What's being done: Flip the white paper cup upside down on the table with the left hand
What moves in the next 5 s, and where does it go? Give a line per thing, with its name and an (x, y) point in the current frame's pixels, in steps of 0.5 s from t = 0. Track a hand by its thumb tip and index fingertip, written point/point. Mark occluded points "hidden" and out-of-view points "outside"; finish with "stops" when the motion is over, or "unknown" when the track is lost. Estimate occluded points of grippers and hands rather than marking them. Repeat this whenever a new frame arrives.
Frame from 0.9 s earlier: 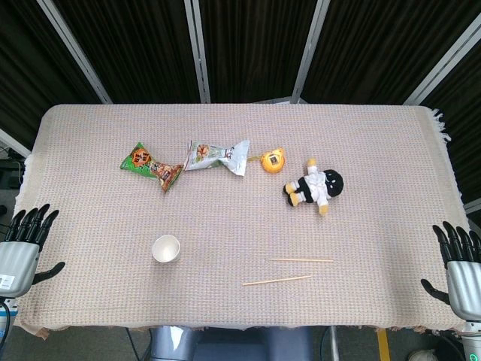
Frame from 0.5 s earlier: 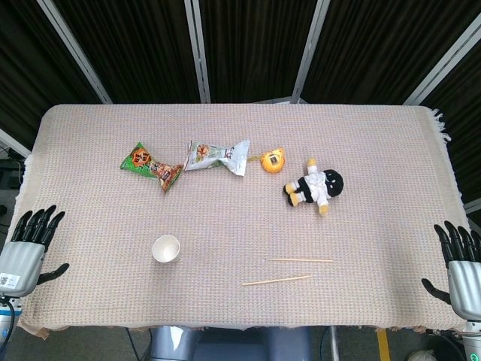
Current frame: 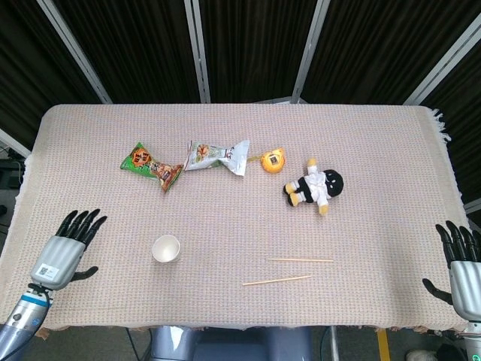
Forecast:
white paper cup: (166, 249) (166, 249) (168, 249) (175, 250) (164, 241) (159, 236) (158, 237) (165, 237) (179, 239) (171, 240) (168, 240)
left robot hand: (97, 268)/(106, 217) (139, 264)/(156, 219) (162, 261)/(179, 225) (172, 255)/(178, 238) (159, 252)/(165, 220) (152, 251)/(161, 216) (158, 249)/(166, 222) (169, 247)/(174, 226) (185, 248)/(186, 227) (170, 251)/(173, 226) (149, 248)/(148, 206)

